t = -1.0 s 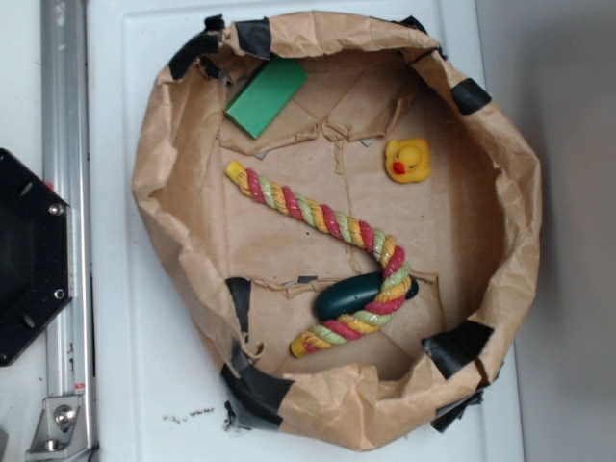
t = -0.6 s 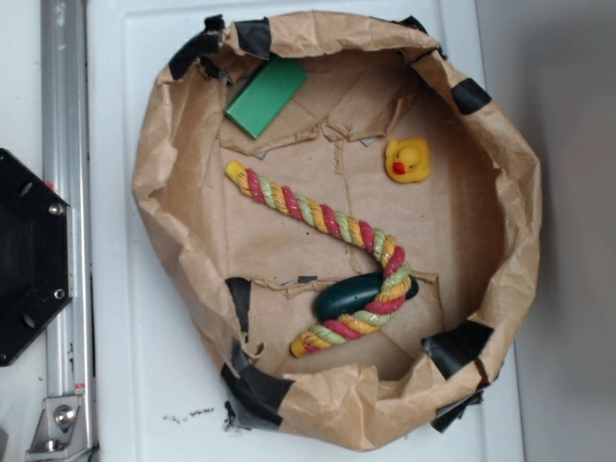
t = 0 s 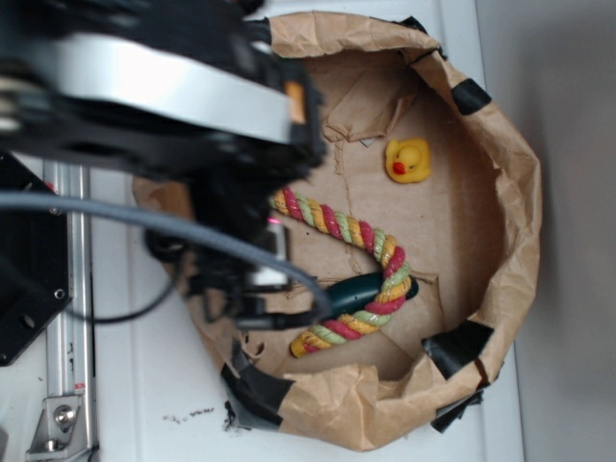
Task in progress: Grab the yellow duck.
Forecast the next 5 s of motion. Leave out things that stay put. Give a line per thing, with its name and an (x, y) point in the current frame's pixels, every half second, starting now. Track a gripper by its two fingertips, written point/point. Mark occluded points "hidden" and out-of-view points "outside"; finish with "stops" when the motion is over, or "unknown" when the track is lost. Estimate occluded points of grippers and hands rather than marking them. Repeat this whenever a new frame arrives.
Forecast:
black robot gripper: (217, 159)/(294, 159) (318, 184)/(389, 188) (327, 188)/(399, 191) (362, 166)/(432, 166) (368, 154)/(438, 154) (374, 167)/(442, 165) (374, 160)/(437, 157) (375, 153)/(432, 149) (373, 142)/(425, 138) (385, 148)/(430, 143) (393, 146)/(432, 140)

